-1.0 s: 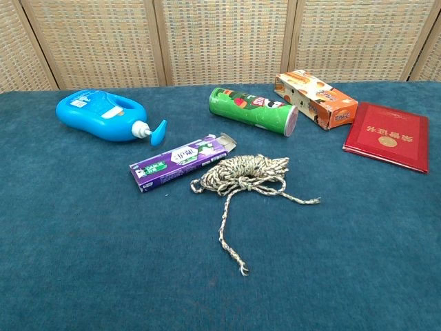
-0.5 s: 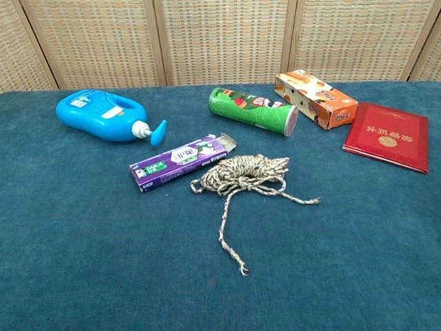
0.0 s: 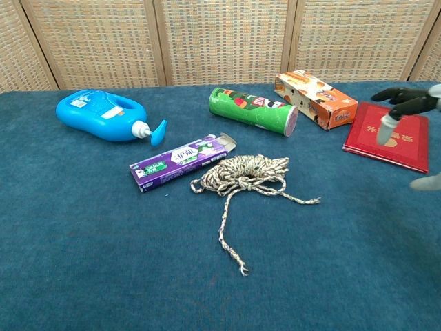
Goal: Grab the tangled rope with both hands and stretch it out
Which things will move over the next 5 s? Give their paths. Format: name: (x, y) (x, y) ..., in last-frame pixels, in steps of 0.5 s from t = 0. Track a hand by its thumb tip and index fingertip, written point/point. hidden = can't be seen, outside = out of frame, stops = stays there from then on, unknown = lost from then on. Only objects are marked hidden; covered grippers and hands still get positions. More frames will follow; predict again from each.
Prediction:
left robot hand: outside outside outside outside outside outside (0, 159)/(39, 119) (143, 217)/(172, 188) (191, 243)/(214, 223) (206, 250)/(223, 235) (221, 245)/(228, 239)
right robot hand: (411, 185)/(380, 143) (317, 192)/(307, 176) (312, 199)/(304, 186) (314, 205)/(307, 194) (310, 204)/(306, 198) (307, 201)/(306, 197) (305, 198)/(303, 194) (298, 200)/(296, 197) (295, 201)/(293, 197) stops

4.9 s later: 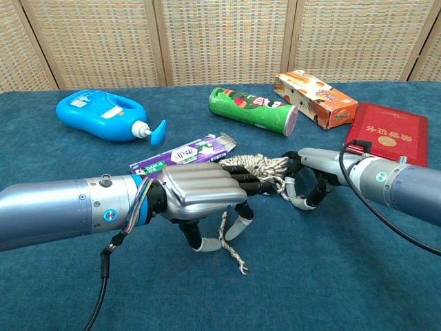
beige braided rope bundle: (245, 179) (245, 179) (245, 179) (245, 179) (245, 179) (244, 178) (238, 173) (233, 173) stops
left robot hand: (220, 245)/(227, 239) (225, 248)/(231, 243) (220, 248)/(233, 242) (223, 248)/(233, 242) (224, 244)/(229, 240) (215, 231)/(219, 227) (139, 197)/(142, 193) (72, 176)/(75, 172) (46, 174)/(49, 170) (46, 182)/(58, 169) (36, 200)/(82, 152)
right robot hand: (292, 201)/(291, 197) (292, 200)/(291, 196) (292, 200)/(291, 196) (292, 200)/(291, 196) (292, 199)/(291, 195) (295, 196)/(294, 192) (315, 183)/(314, 179) (344, 173)/(342, 168) (376, 162)/(374, 158) (389, 156)/(383, 144) (391, 166)/(369, 123)

